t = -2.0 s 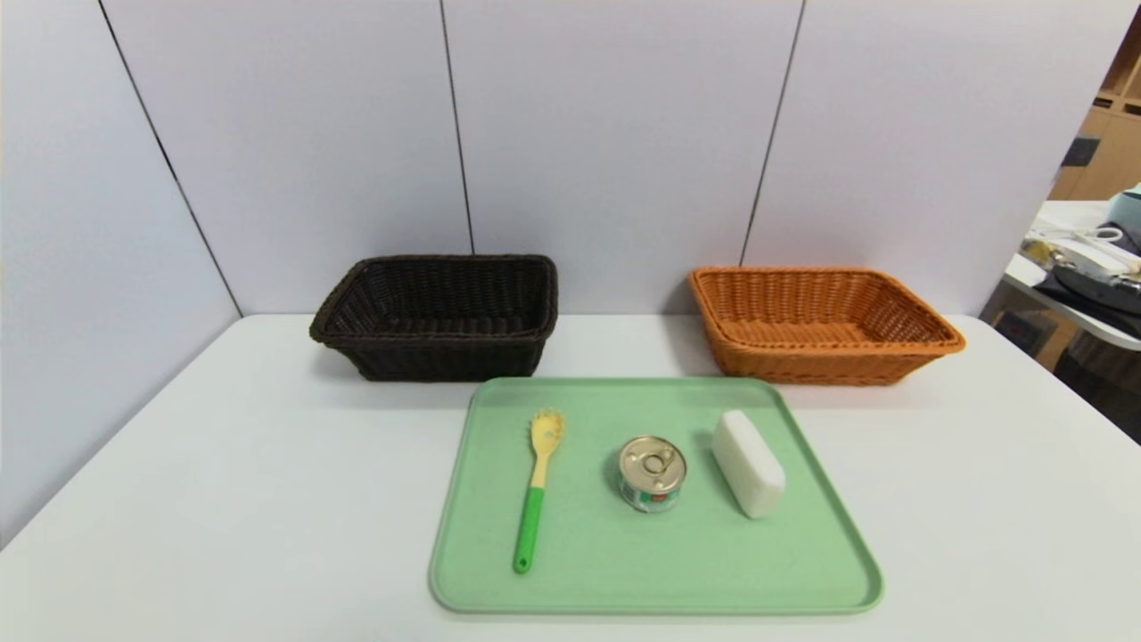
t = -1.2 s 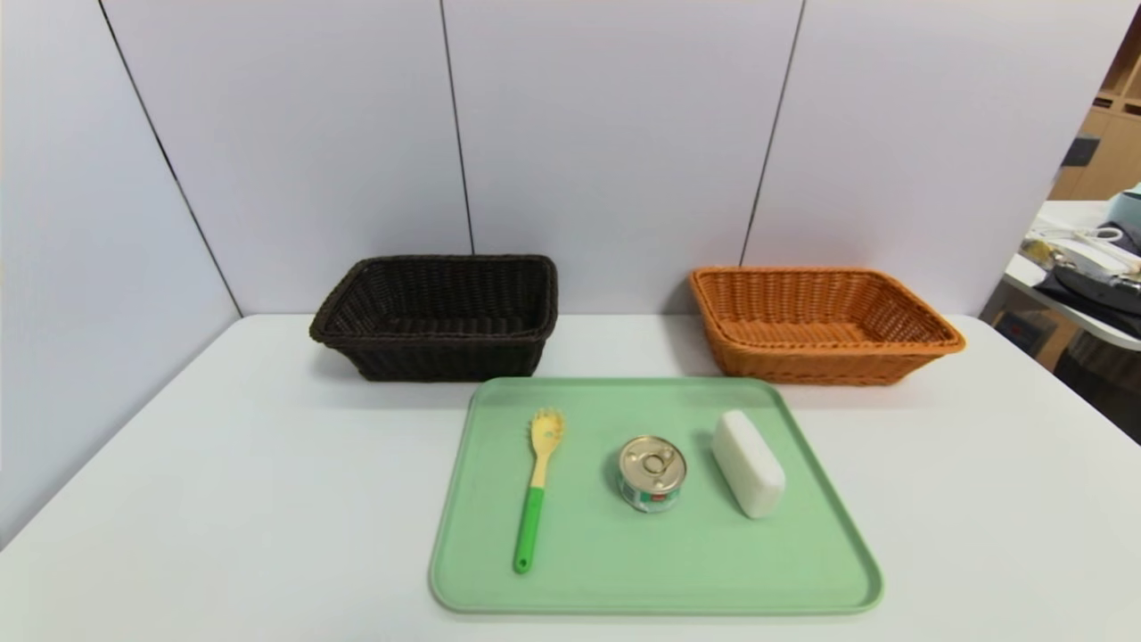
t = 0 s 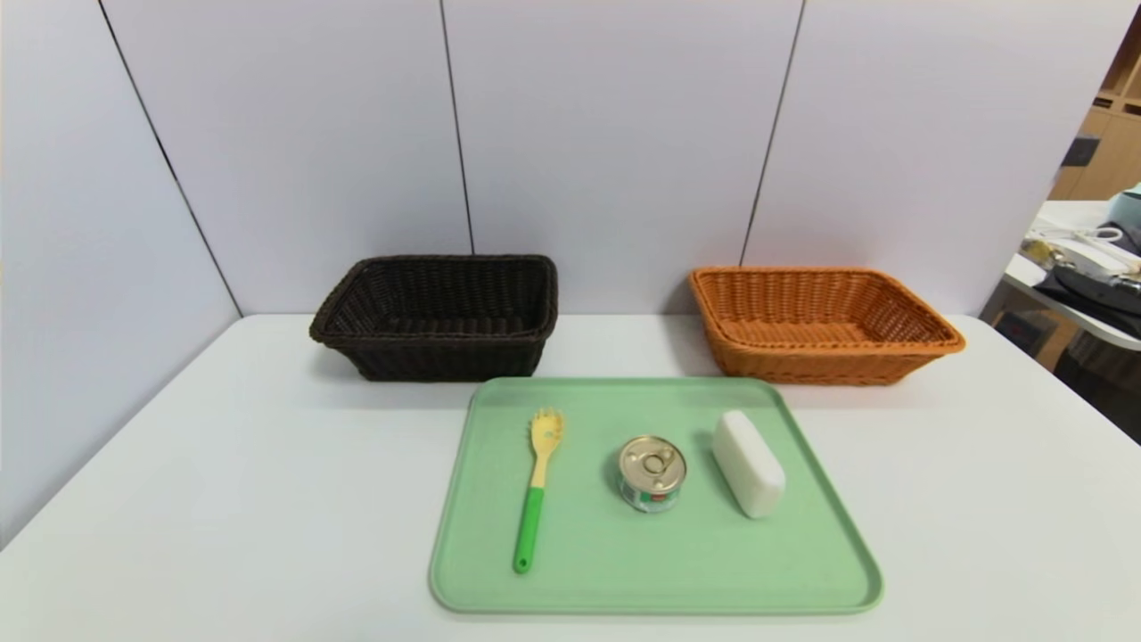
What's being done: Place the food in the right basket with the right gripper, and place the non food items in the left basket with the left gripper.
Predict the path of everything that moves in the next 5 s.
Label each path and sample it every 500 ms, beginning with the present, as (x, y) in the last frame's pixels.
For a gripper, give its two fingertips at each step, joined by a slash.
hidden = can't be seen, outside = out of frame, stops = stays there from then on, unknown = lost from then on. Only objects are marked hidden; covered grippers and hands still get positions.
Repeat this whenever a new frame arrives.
robot's left gripper: outside outside outside outside outside/(79, 424) (96, 430)/(206, 435) (114, 438)/(221, 444) (116, 442)/(223, 449) (117, 446)/(223, 454) (116, 456)/(224, 464) (119, 467)/(227, 476)
robot's right gripper: outside outside outside outside outside (1034, 408)/(1127, 399) (931, 404)/(1026, 396) (878, 411)/(977, 398) (819, 407)/(915, 386) (739, 425)/(833, 393) (700, 468)/(796, 432)

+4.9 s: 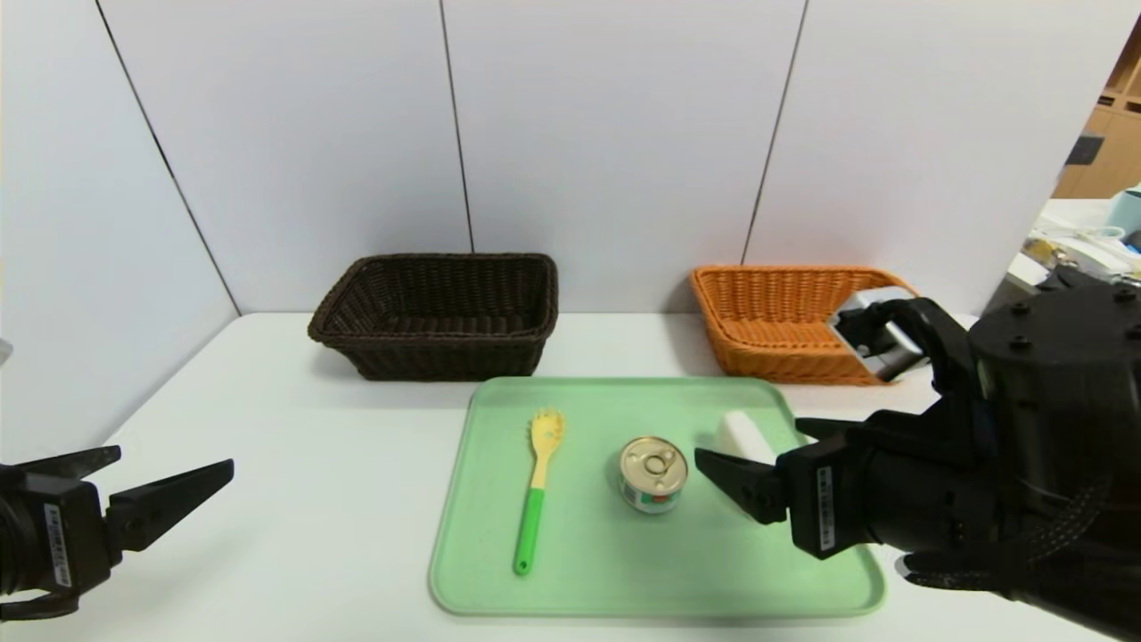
small tin can: (653, 473) (653, 473) (653, 473) (653, 473) (653, 473) (653, 473) (654, 471) (654, 471) (657, 465) (660, 456) (663, 448)
robot's left gripper: (118, 462)/(225, 471) (125, 492)/(231, 502) (125, 511)/(231, 523) (126, 515)/(232, 527) (125, 530)/(231, 543) (124, 534)/(230, 547) (130, 531)/(235, 544) (134, 530)/(239, 544) (136, 534)/(241, 547) stops
robot's right gripper: (709, 458)/(807, 425) (668, 495)/(764, 448) (652, 550)/(743, 494) (646, 576)/(732, 520) (646, 568)/(729, 517) (629, 541)/(710, 495) (645, 511)/(723, 474) (632, 500)/(708, 464) (648, 490)/(693, 469) (652, 486)/(696, 464) (646, 457)/(693, 433)

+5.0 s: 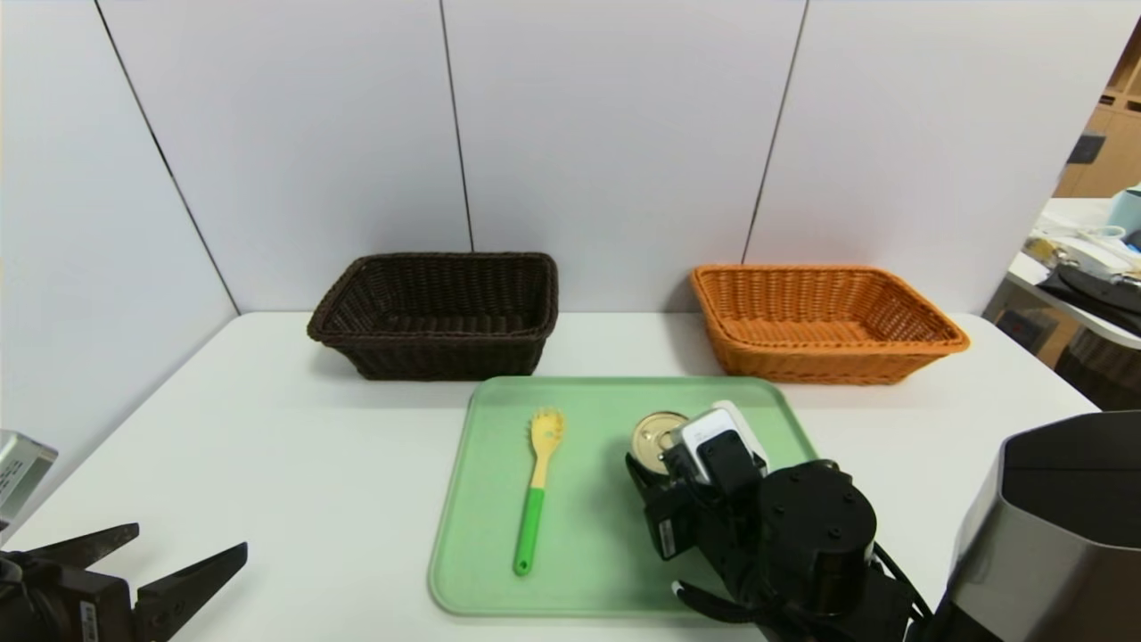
small tin can: (663, 448) (659, 417) (682, 365) (718, 310) (767, 286) (810, 267) (825, 264) (815, 272) (803, 294) (804, 302) (815, 286)
robot's right gripper: (646, 457)/(693, 433) (638, 426)/(688, 400) (660, 372)/(714, 349) (698, 314)/(753, 295) (739, 285)/(794, 268) (783, 269)/(838, 255) (804, 262)/(857, 250) (790, 273)/(838, 263) (787, 288)/(833, 278) (790, 313)/(833, 301) (802, 289)/(847, 278)

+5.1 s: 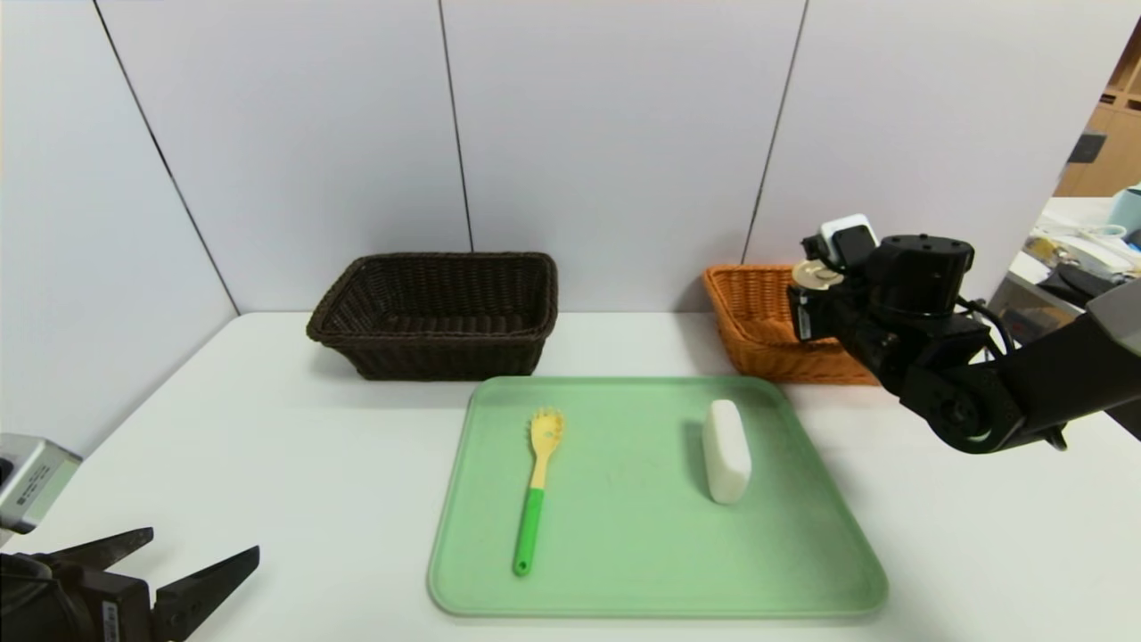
small tin can: (816, 285) (824, 283) (833, 287) (838, 289) (842, 291) (842, 291) (843, 291) (837, 312) (834, 330) stops
robot's left gripper: (151, 544)/(253, 557) (153, 546)/(254, 559) (153, 549)/(254, 563) (153, 551)/(254, 565) (152, 556)/(253, 570) (152, 562)/(254, 577) (152, 567)/(254, 581) (153, 568)/(254, 583) stops
robot's right gripper: (803, 289)/(848, 278) (811, 288)/(857, 276) (822, 296)/(869, 283) (837, 298)/(886, 284) (830, 304)/(878, 292) (837, 299)/(885, 289) (828, 297)/(875, 288) (815, 312)/(859, 304) (808, 324)/(851, 317) (806, 328)/(848, 321) (798, 323)/(855, 314)

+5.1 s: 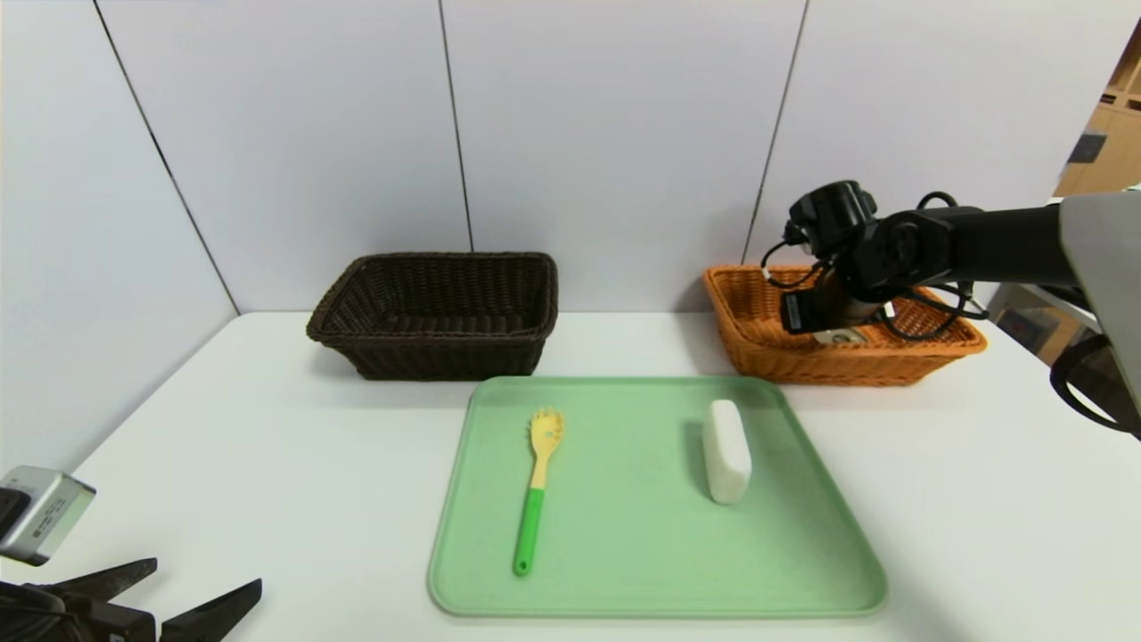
robot's left gripper: (155, 575)/(256, 590) (155, 574)/(256, 589) (156, 570)/(257, 585) (157, 562)/(258, 577) (154, 560)/(255, 576) (151, 569)/(253, 586) (152, 566)/(252, 582) (206, 475)/(300, 499) (359, 410)/(456, 444) (480, 413)/(588, 457) (594, 416)/(715, 458)
robot's right gripper: (797, 323)/(856, 313) (790, 308)/(860, 298) (793, 269)/(872, 259) (835, 275)/(929, 263) (931, 334)/(1044, 317) (979, 400)/(1096, 370) (988, 424)/(1107, 390) (973, 430)/(1089, 395) (956, 436)/(1068, 401) (938, 447)/(1046, 408) (929, 456)/(1035, 415)

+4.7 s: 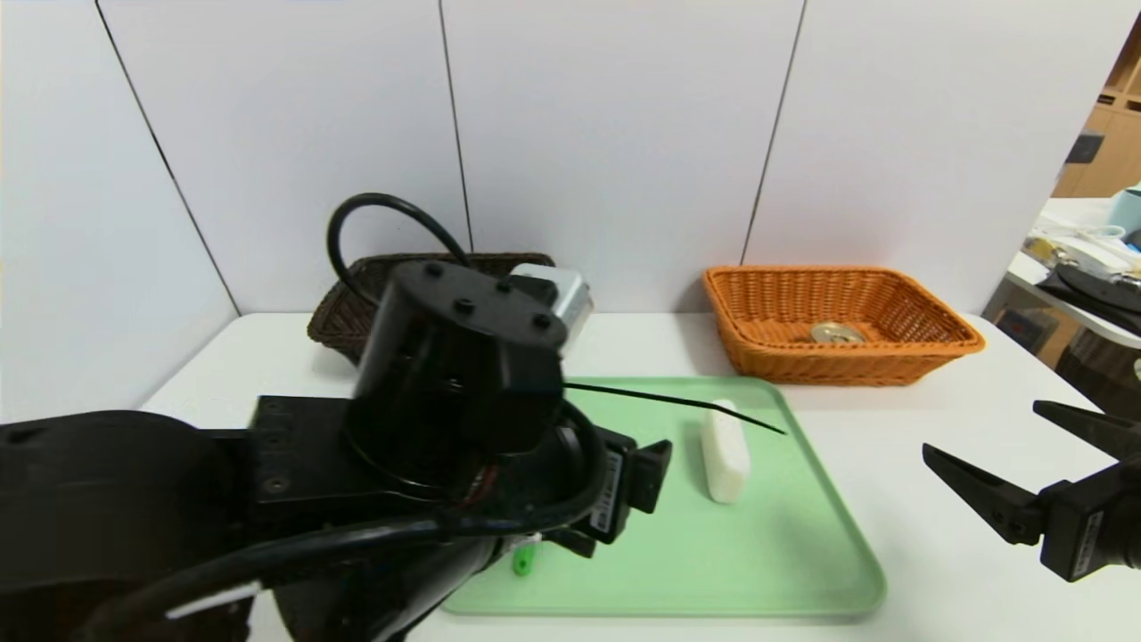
robot's left gripper: (541, 409)/(657, 450) (625, 433)/(749, 473) (669, 438)/(792, 468) (696, 465)/(814, 493) (677, 452)/(776, 473) (674, 420)/(769, 437) (694, 430)/(748, 441) (706, 434)/(728, 438) (702, 414)/(725, 417) (656, 368)/(681, 371) (580, 302)/(604, 303)
robot's right gripper: (934, 452)/(1041, 411) (928, 460)/(1033, 418) (928, 464)/(1033, 421) (928, 473)/(1033, 430) (926, 477)/(1029, 434) (919, 480)/(1021, 436) (916, 481)/(1017, 437) (913, 482)/(1013, 438) (911, 484)/(1011, 440) (907, 484)/(1005, 439) (897, 478)/(995, 432)

